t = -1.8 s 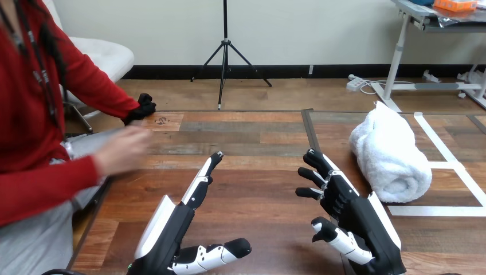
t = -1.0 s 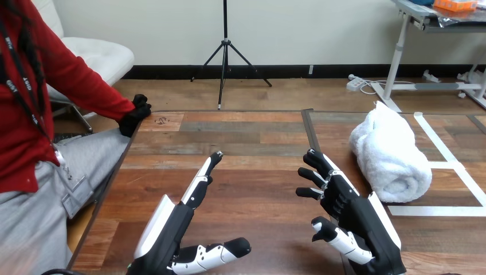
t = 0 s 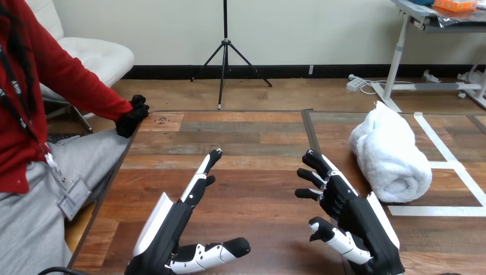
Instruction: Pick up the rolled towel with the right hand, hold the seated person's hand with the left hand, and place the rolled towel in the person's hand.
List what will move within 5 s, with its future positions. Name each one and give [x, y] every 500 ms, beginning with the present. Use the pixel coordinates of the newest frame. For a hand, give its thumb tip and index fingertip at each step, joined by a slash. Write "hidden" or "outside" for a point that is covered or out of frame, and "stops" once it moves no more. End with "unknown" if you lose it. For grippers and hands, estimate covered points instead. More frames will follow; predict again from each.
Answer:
right robot hand: [311, 223]/[308, 152] [311, 219]/[310, 148] [312, 216]/[312, 145] [319, 196]/[325, 128] [328, 167]/[343, 97] [347, 132]/[374, 65] [366, 104]/[405, 38] [380, 80]/[429, 16] [382, 63]/[439, 9] [377, 65]/[438, 20] [370, 87]/[429, 54]
person's bare hand: outside outside outside outside outside outside outside [133, 186]/[131, 198] [178, 157]/[183, 167] [194, 166]/[205, 172] [196, 170]/[207, 175]

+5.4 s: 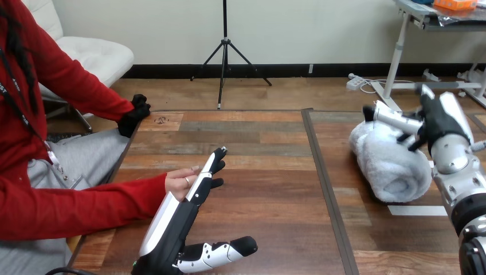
left robot hand: [256, 244]/[225, 148] [255, 244]/[223, 148] [253, 244]/[222, 147] [253, 249]/[222, 151] [251, 253]/[221, 151] [251, 254]/[220, 150] [251, 256]/[221, 149] [251, 257]/[222, 148] [250, 259]/[223, 149] stops
right robot hand: [364, 110]/[419, 87] [362, 119]/[412, 102] [360, 125]/[404, 111] [358, 132]/[397, 122] [356, 136]/[395, 124] [355, 138]/[397, 122] [355, 140]/[399, 120] [355, 141]/[400, 118] [355, 140]/[400, 118] stops

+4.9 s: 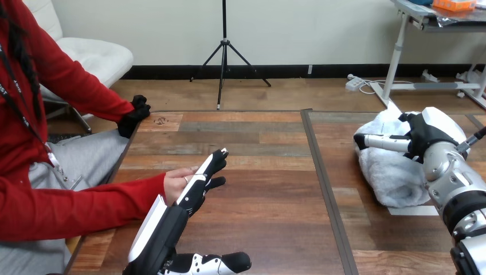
left robot hand: [250, 261]/[226, 150] [250, 262]/[226, 150] [250, 262]/[227, 150] [250, 261]/[227, 149] [251, 259]/[228, 147] [249, 257]/[226, 145] [250, 253]/[227, 142] [251, 250]/[228, 139] [254, 249]/[231, 139] [256, 250]/[233, 140] [254, 246]/[231, 137]
right robot hand: [355, 138]/[399, 118] [357, 131]/[400, 115] [358, 124]/[400, 111] [357, 120]/[400, 106] [355, 118]/[398, 104] [363, 116]/[406, 101] [369, 106]/[411, 90] [376, 93]/[416, 78] [379, 82]/[419, 65] [386, 78]/[429, 58] [395, 88]/[443, 72]

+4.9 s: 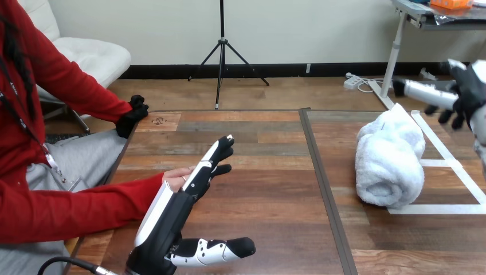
rolled white towel: [390, 157] [390, 157] [390, 157] [390, 157] [390, 157] [390, 157] [390, 157] [389, 157] [385, 157] [380, 159] [379, 162]
left robot hand: [254, 246]/[231, 137] [254, 246]/[231, 136] [254, 245]/[231, 135] [253, 248]/[230, 137] [251, 251]/[227, 141] [249, 254]/[224, 145] [248, 258]/[223, 147] [247, 263]/[222, 151] [243, 266]/[220, 154] [238, 266]/[216, 153] [237, 265]/[214, 150]
right robot hand: [394, 84]/[442, 66] [400, 102]/[445, 94] [400, 111]/[442, 114] [389, 113]/[428, 124] [375, 112]/[415, 127] [374, 111]/[411, 129] [374, 110]/[411, 129] [370, 112]/[407, 130] [358, 119]/[396, 131] [350, 129]/[391, 134] [351, 138]/[396, 140]

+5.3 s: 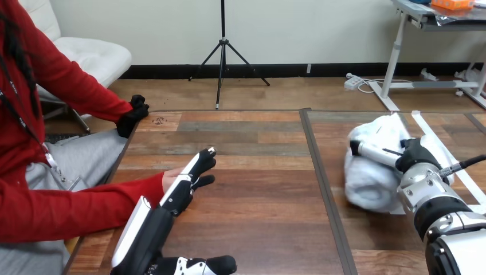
rolled white towel: [377, 163] [368, 168] [354, 171] [344, 172] [339, 171] [336, 171] [332, 168] [326, 166] [322, 165] [320, 162] [319, 157]
left robot hand: [235, 264]/[213, 149] [236, 266]/[215, 150] [236, 268]/[216, 150] [237, 269]/[217, 151] [236, 268]/[217, 151] [235, 267]/[218, 151] [233, 267]/[218, 152] [233, 267]/[218, 152] [234, 268]/[222, 155] [235, 269]/[225, 159] [236, 268]/[225, 160]
right robot hand: [352, 144]/[399, 143] [347, 159]/[387, 143] [335, 166]/[368, 144] [323, 166]/[354, 144] [319, 165]/[349, 143] [317, 163]/[345, 143] [315, 161]/[342, 140] [311, 161]/[337, 139] [307, 163]/[334, 140] [306, 160]/[333, 138] [305, 156]/[334, 133]

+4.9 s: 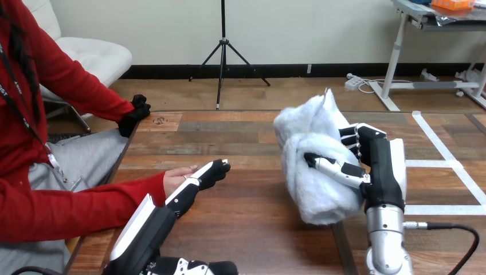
rolled white towel: [319, 158] [318, 152] [317, 145] [313, 141] [310, 140] [308, 140] [305, 142] [302, 143] [302, 145] [303, 148] [303, 150]
left robot hand: [236, 270]/[227, 161] [236, 263]/[218, 158] [235, 264]/[206, 161] [234, 264]/[202, 162] [227, 262]/[196, 162] [216, 258]/[187, 162] [202, 251]/[178, 158] [189, 245]/[171, 152] [179, 239]/[166, 147] [171, 237]/[159, 148] [168, 239]/[156, 153]
right robot hand: [305, 157]/[333, 134] [304, 152]/[334, 129] [303, 148]/[334, 125] [299, 147]/[331, 122] [296, 146]/[328, 121] [294, 146]/[327, 121] [292, 148]/[323, 122] [290, 150]/[321, 123] [290, 152]/[322, 124] [291, 155]/[323, 127] [292, 157]/[323, 129]
person's bare hand: [196, 167]/[200, 176] [194, 169]/[199, 177] [191, 172]/[198, 180] [193, 175]/[198, 185] [199, 178]/[197, 188] stops

